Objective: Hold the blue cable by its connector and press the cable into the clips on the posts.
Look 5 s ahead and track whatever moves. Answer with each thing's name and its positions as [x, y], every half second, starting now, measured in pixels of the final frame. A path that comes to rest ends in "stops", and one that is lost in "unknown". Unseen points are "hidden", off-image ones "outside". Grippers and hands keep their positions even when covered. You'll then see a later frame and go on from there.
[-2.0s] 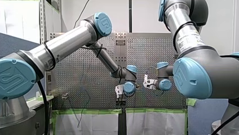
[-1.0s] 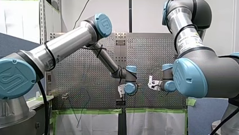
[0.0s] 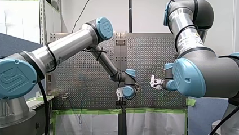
robot's left gripper: [134, 90] [134, 88] [133, 86] [133, 84] [133, 87] [134, 85] [132, 83] [131, 83] [130, 85] [130, 88] [132, 82]
robot's right gripper: [157, 85] [157, 84] [156, 83] [156, 83] [156, 85] [155, 83] [156, 79] stops

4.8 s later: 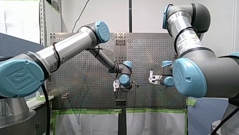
robot's left gripper: [130, 86] [136, 79] [134, 82] [136, 83] [138, 86] [139, 85] [138, 86] [138, 86] [141, 84] [141, 75] [135, 67]

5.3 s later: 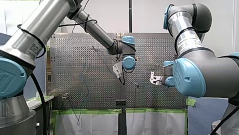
robot's left gripper: [131, 63] [126, 57] [122, 51] [117, 52] [116, 68] [110, 83] [108, 85] stops
robot's right gripper: [157, 81] [157, 81] [157, 81] [157, 81] [161, 75] [162, 65] stops

